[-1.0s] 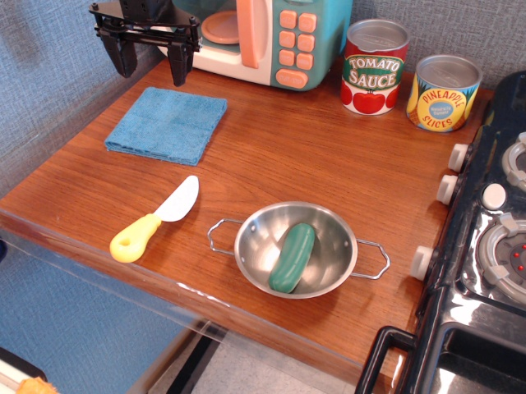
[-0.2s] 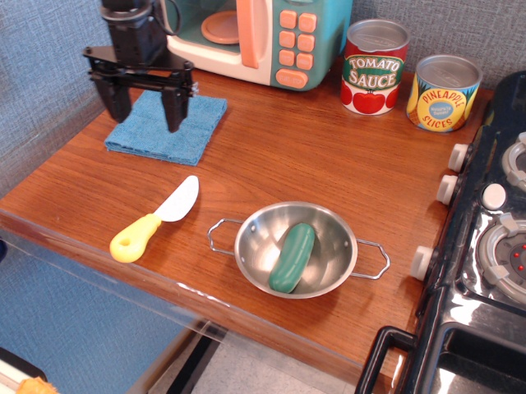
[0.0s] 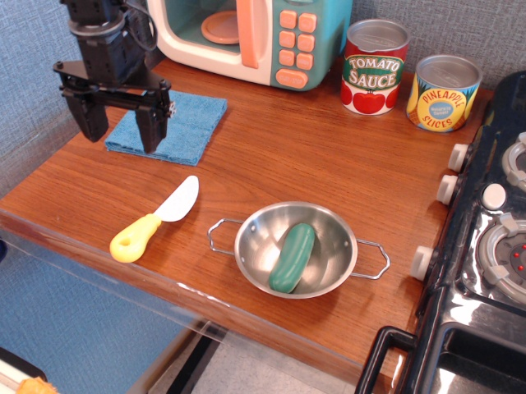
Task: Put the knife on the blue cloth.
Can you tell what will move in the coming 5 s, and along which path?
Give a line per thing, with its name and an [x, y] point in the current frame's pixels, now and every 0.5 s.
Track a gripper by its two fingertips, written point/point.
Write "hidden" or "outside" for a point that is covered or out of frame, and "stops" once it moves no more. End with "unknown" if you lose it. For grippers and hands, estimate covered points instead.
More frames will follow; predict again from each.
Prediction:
toy knife with yellow handle: [155, 218] [155, 218] [155, 221] [152, 212] [150, 208] [154, 202] [157, 188] [162, 174] [186, 131] [186, 85] [181, 94]
black robot gripper: [95, 140]/[150, 152] [79, 194]/[134, 215] [81, 224]/[132, 250] [79, 233]/[130, 260] [79, 230]/[128, 254] [89, 215]/[133, 238] [98, 204]/[134, 220] [107, 196]/[135, 208] [124, 154]/[150, 167] [139, 113]/[166, 120] [135, 112]/[166, 119]

